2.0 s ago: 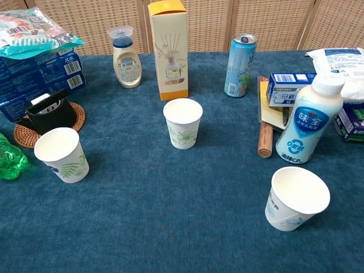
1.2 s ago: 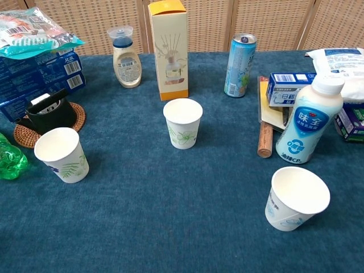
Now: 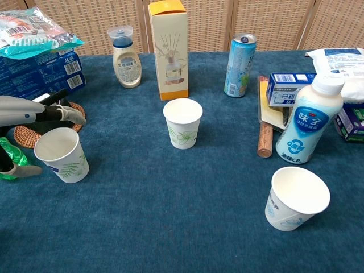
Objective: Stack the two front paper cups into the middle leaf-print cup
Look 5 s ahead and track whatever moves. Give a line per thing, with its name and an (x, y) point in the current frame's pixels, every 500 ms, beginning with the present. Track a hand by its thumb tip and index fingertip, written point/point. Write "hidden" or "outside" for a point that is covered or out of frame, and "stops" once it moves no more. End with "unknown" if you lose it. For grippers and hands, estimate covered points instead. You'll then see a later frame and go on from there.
fern-print paper cup: (63, 155) (63, 155) (63, 155) (63, 154) (76, 136) (108, 94) (154, 79) (175, 84) (176, 90) (184, 114) (183, 117)
left robot hand: (40, 170)/(85, 122) (48, 173)/(89, 127) (52, 167)/(85, 135) (52, 163)/(84, 135) (67, 143)/(96, 116) (99, 101)/(124, 70) (146, 87)/(169, 54) (169, 92)/(191, 59) (171, 99)/(192, 67) (159, 106)/(183, 65) (129, 91)/(159, 43)

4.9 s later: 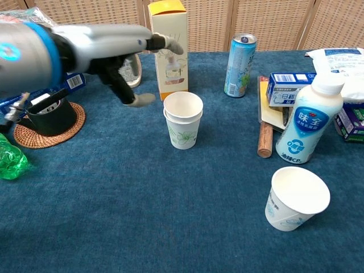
blue-print paper cup: (296, 198) (296, 198) (296, 198) (296, 198) (296, 198) (296, 198) (296, 198) (296, 198) (299, 202) (298, 197) (277, 172)
left robot hand: (154, 98)/(182, 52) (31, 66)/(69, 8) outside outside outside outside outside outside outside outside outside
right robot hand: outside outside outside outside outside (363, 239)/(301, 150) (322, 244)/(261, 154) (309, 240)/(256, 158) (309, 229)/(266, 168) (307, 219)/(268, 166) (288, 193)/(247, 140)

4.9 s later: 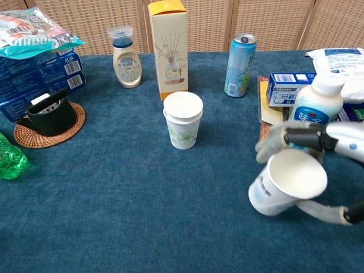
blue-print paper cup: (287, 182) (237, 131) (193, 88) (181, 76) (184, 77) (186, 94) (183, 110) stops
right robot hand: (298, 203)/(257, 149) (246, 151)/(207, 103) (200, 105)/(164, 64) (184, 89)/(156, 55) (187, 89)/(162, 58) (191, 101)/(163, 65) (194, 94)/(161, 41) (247, 58)/(222, 12) outside outside outside

